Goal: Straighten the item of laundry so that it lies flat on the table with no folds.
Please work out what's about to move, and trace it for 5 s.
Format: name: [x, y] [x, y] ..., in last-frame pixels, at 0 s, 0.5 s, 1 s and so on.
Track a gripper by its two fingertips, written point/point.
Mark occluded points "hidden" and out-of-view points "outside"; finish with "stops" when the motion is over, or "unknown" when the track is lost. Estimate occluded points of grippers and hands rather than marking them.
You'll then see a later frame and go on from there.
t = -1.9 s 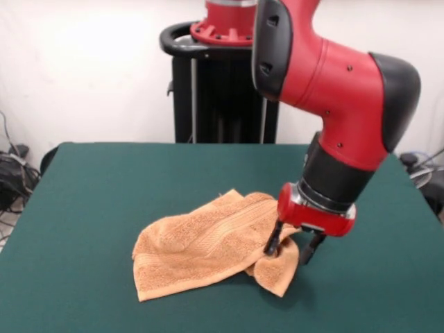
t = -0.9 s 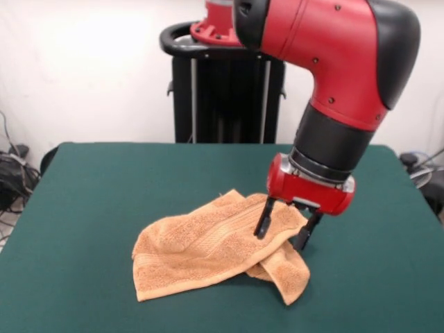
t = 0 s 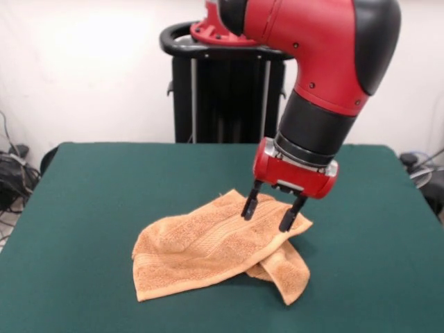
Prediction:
gripper: [280, 228]/[255, 221] [279, 224]/[254, 217] [278, 223]/[253, 216] [277, 225]/[253, 218] [278, 224]/[255, 217] [281, 215]/[259, 208] [291, 209]/[270, 203] [300, 213]/[279, 207] [305, 216]/[284, 211] [302, 223]/[282, 217] [298, 228]/[278, 222]

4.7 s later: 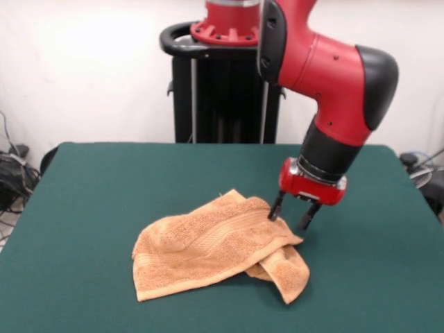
gripper: [299, 225]/[279, 220] [301, 227]/[280, 221] [301, 223]/[280, 216] [285, 219]/[264, 212] [285, 220]/[264, 212] [278, 228]/[258, 221] [274, 233]/[253, 225] [268, 231]/[259, 228] [264, 230]/[264, 230] [267, 231]/[263, 230] [276, 236]/[255, 228]

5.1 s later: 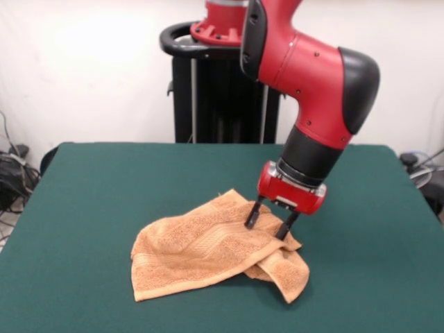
orange towel: [219, 247] [218, 248] [218, 248] [218, 248] [218, 248] [220, 247] [221, 248] [227, 245] [249, 227] [266, 208] [274, 201]
gripper: [276, 236]/[255, 228] [273, 245]/[252, 236] [273, 245]/[252, 237] [264, 243]/[264, 243] [263, 243]/[263, 243] [267, 233]/[267, 233] [270, 230]/[270, 230] [275, 229]/[275, 229] [297, 203]/[297, 203] [315, 163]/[315, 163] [316, 154]/[316, 154]

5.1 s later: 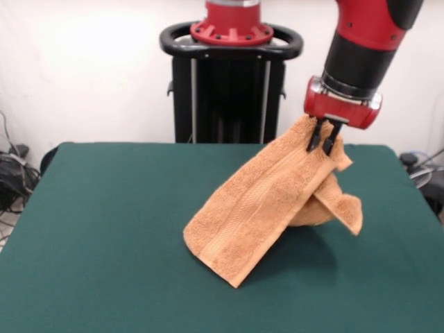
orange towel: [275, 200] [285, 192] [304, 181] [324, 170] [340, 162] [363, 152] [363, 153] [334, 173] [326, 178] [319, 187] [293, 197]
gripper: [319, 154]/[319, 154] [321, 147]/[321, 147] [343, 124]/[343, 124] [354, 113]/[354, 113] [366, 108]/[366, 108] [387, 93]/[387, 93] [398, 90]/[398, 90] [357, 112]/[357, 112] [356, 118]/[356, 118] [351, 124]/[351, 124] [291, 142]/[291, 142]

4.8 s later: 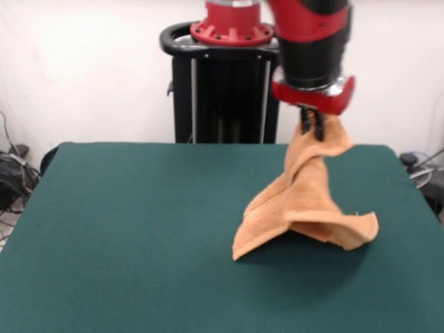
orange towel: [305, 196] [275, 198] [257, 195] [252, 195] [235, 191] [203, 189] [196, 198] [195, 203] [187, 206] stops
gripper: [318, 136]/[318, 136] [254, 147]/[254, 147] [207, 154]/[207, 154] [209, 156]/[209, 156] [196, 151]/[196, 151] [164, 150]/[164, 150] [148, 163]/[138, 161] [152, 166]/[134, 162] [146, 149]/[124, 145] [167, 127]/[142, 124] [205, 134]/[180, 132]

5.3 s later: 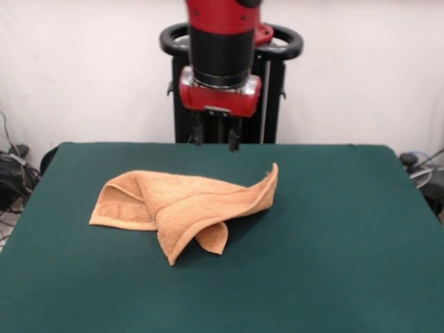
gripper: [228, 146]/[203, 143] [257, 162]/[233, 158] [251, 172]/[228, 167] [248, 178]/[227, 172] [263, 182]/[243, 176] [265, 184]/[246, 178] [277, 176]/[257, 169] [287, 165]/[266, 158] [279, 176]/[259, 168] [258, 195]/[239, 187] [248, 194]/[230, 186]

